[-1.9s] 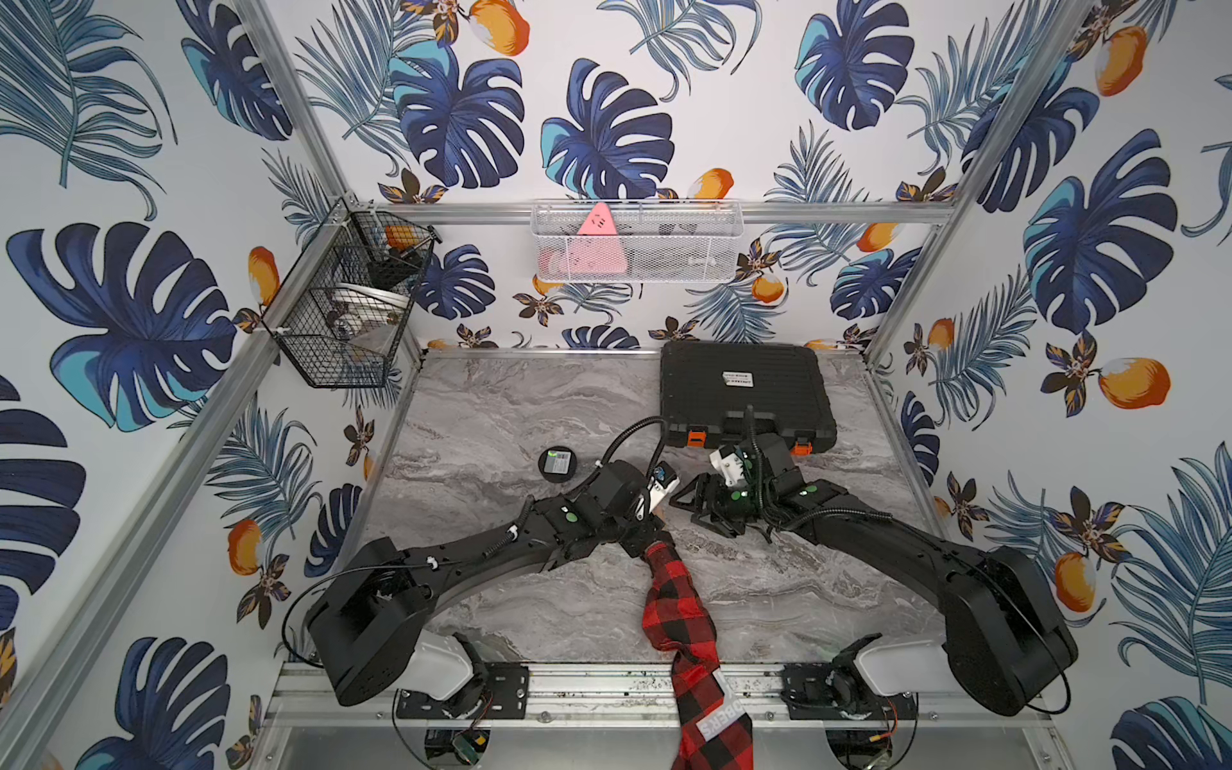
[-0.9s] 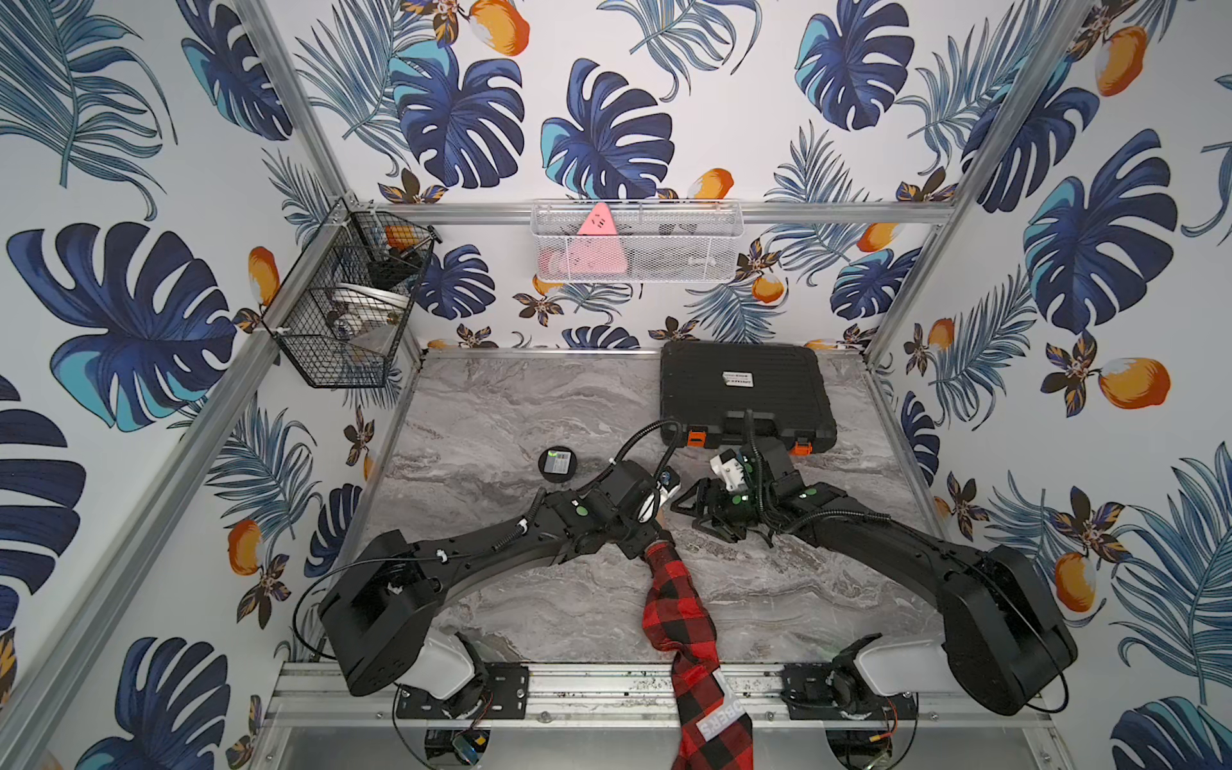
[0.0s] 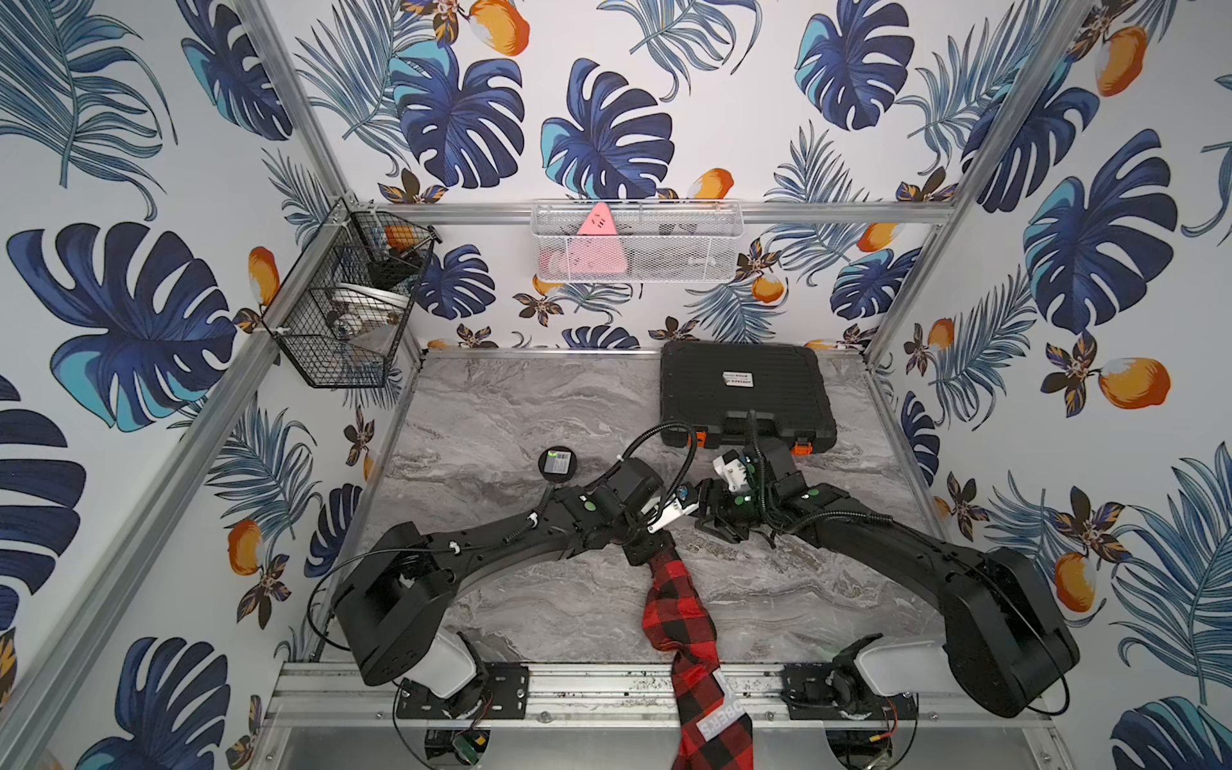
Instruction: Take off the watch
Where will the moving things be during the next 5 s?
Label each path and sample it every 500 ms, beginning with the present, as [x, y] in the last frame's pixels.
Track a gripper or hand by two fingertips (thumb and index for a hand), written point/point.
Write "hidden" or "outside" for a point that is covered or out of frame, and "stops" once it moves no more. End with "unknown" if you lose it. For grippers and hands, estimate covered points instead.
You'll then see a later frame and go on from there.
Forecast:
robot's right gripper: [674, 507]/[694, 524] [682, 506]/[704, 523] [702, 493]/[722, 511] [699, 504]/[719, 519] [698, 522]/[716, 524] [674, 551]/[689, 533] [667, 541]/[677, 528] [669, 533]/[672, 529] [671, 529]/[672, 528] stops

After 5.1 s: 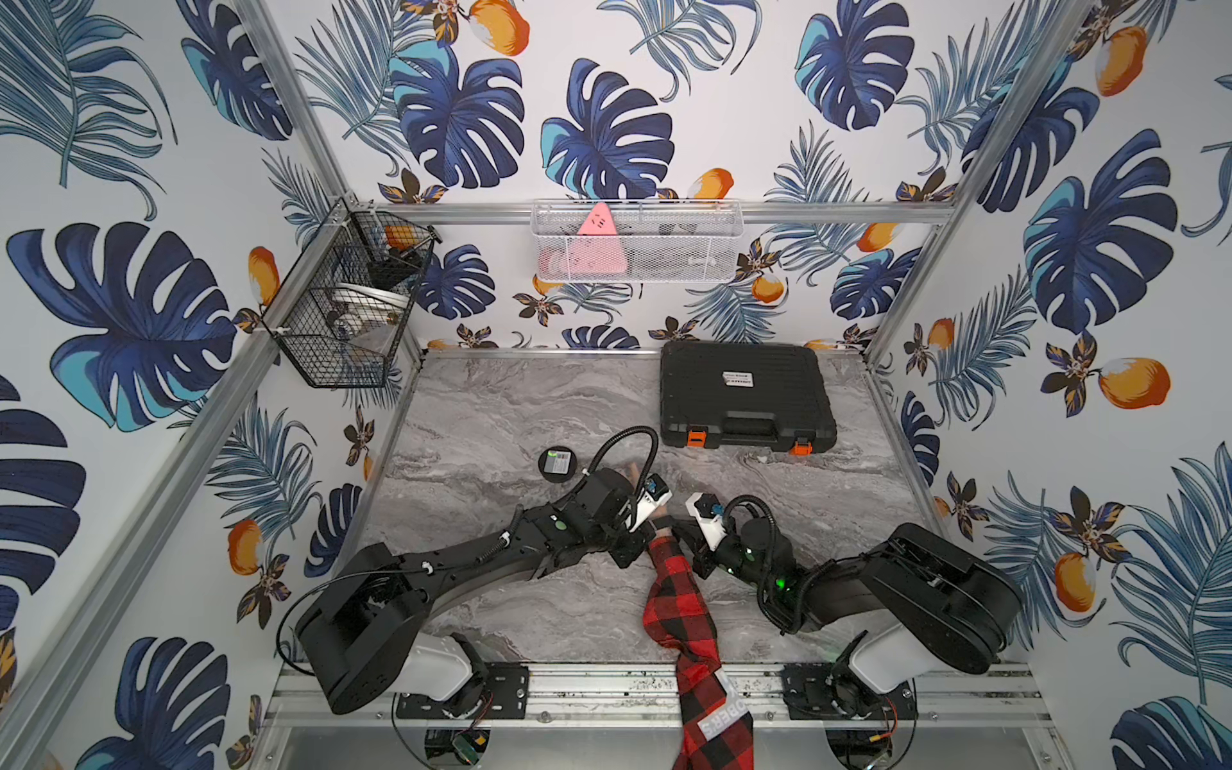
black wristwatch: [660, 531] [665, 530] [666, 531] [664, 529] [664, 531] [658, 531] [647, 522] [579, 493] [551, 498] stops
hand with red plaid sleeve: [662, 493]/[635, 466] [671, 488]/[654, 463] [676, 487]/[658, 464] [676, 487]/[658, 462] [676, 487]/[658, 460] [672, 483]/[656, 458] [676, 479]/[662, 450] [687, 483]/[676, 456] [689, 488]/[676, 459] stops
robot's left gripper: [644, 526]/[651, 535] [630, 524]/[638, 532] [629, 506]/[650, 517] [631, 516]/[652, 519] [643, 529]/[650, 530] [648, 527]/[650, 527] [628, 507]/[630, 507] [547, 490]/[550, 489] [516, 503]/[522, 500] [503, 487]/[527, 477] [468, 471]/[516, 451]
robot's right gripper: [676, 524]/[677, 523] [687, 520]/[688, 519] [679, 508]/[701, 496] [681, 510]/[706, 508] [656, 542]/[686, 544] [657, 549]/[687, 550] [665, 545]/[684, 545] [676, 549]/[695, 549] [678, 552]/[697, 552] [670, 550]/[700, 551] [707, 474]/[751, 486]

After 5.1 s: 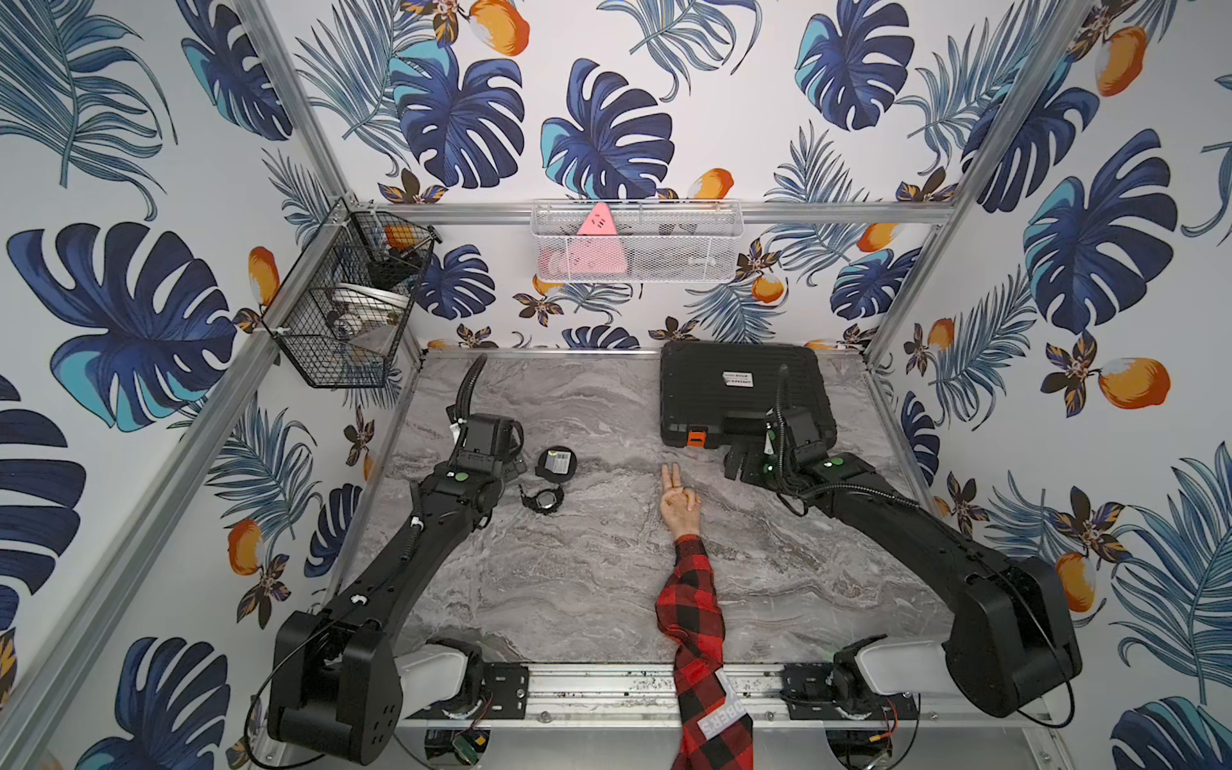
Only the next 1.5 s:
robot's left gripper: [457, 470]/[504, 451] [430, 488]/[473, 473] [459, 471]/[506, 464] [473, 462]/[521, 457]
robot's right gripper: [725, 461]/[771, 473] [800, 482]/[849, 497] [805, 473]/[853, 489] [800, 449]/[845, 462]

